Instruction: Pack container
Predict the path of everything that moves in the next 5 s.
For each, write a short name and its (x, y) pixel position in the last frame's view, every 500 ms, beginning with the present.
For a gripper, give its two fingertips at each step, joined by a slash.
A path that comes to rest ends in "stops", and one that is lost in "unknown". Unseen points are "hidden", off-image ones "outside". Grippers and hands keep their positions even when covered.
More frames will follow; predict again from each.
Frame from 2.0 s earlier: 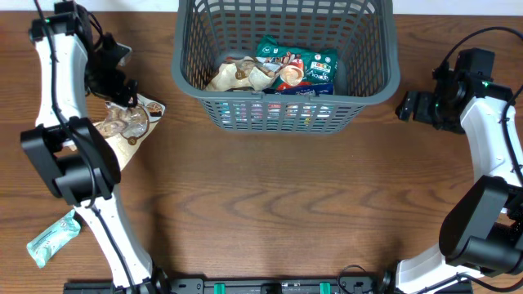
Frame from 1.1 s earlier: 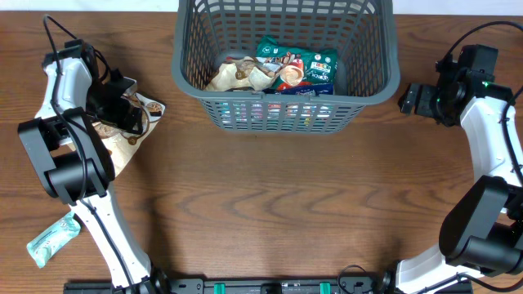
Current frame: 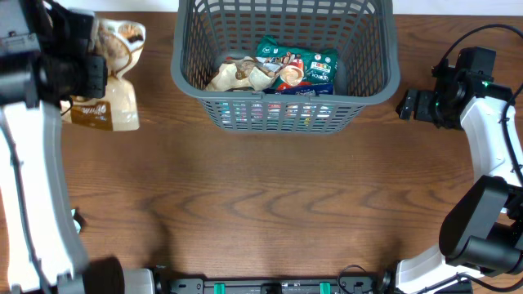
beige and brown snack pouch: (105, 78) (227, 54) (280, 63) (280, 67) stops
left gripper: (95, 77)/(105, 80) (213, 56)/(223, 62) (267, 66)/(275, 77) (260, 58)/(264, 82) (161, 77)/(176, 105) (104, 117)/(130, 139) (89, 158)/(122, 173) (74, 199)/(114, 208) (47, 212)/(85, 224) (39, 216)/(68, 238) (44, 221)/(66, 247)
right gripper: (398, 114)/(404, 93) (397, 117)/(403, 96) (397, 119)/(403, 98) (396, 121)/(403, 99) (396, 121)/(403, 99) (396, 122)/(403, 100) (396, 122)/(402, 100) (396, 122)/(402, 100) (395, 124)/(402, 101) (395, 125)/(401, 103) (394, 127)/(400, 106)

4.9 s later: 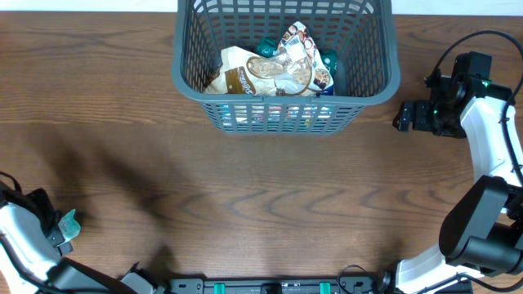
small light teal packet: (54, 238) (54, 238) (54, 236) (49, 215) (26, 136) (150, 70) (244, 40) (255, 53) (246, 74) (230, 80) (223, 83)
left gripper: (43, 220)/(65, 247) (45, 222)/(66, 246) (48, 223)/(62, 242) (49, 208)/(56, 223) (26, 132)/(34, 145) (146, 69)/(153, 82) (237, 38)/(244, 52) (250, 51)/(257, 66) (230, 60)/(244, 76) (179, 44)/(203, 59) (99, 72)/(169, 84)
right gripper: (395, 127)/(400, 105) (394, 128)/(400, 107) (393, 130)/(400, 109) (393, 131)/(400, 109) (393, 131)/(400, 109) (393, 131)/(400, 109) (393, 131)/(400, 109) (393, 131)/(400, 109) (401, 116)/(406, 94) (421, 79)/(422, 57) (429, 80)/(427, 50)

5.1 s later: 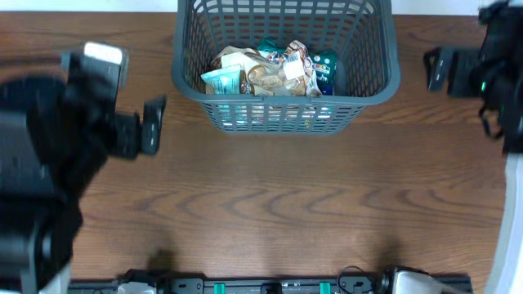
left gripper: (78, 86)/(163, 96) (84, 156)/(169, 163) (105, 162)/(180, 172) (105, 162)/(180, 172) (105, 162)/(180, 172) (105, 162)/(180, 172) (105, 162)/(180, 172) (105, 162)/(180, 172) (106, 166)/(175, 173) (108, 168)/(171, 170) (112, 163)/(171, 161)
right gripper: (428, 87)/(426, 54) (387, 141)/(435, 131) (379, 191)/(427, 184) (378, 197)/(427, 187) (385, 190)/(447, 184) (370, 170)/(432, 165) (359, 163)/(416, 159) stops

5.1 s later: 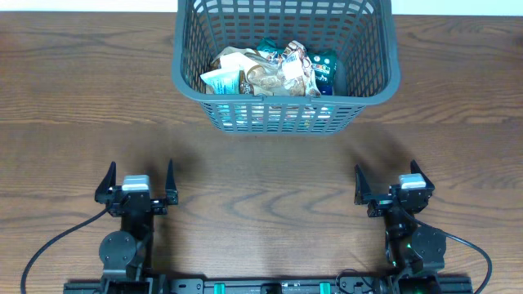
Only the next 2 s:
left gripper: (113, 162)/(171, 159) (123, 163)/(177, 163) (132, 161)/(186, 166) stops

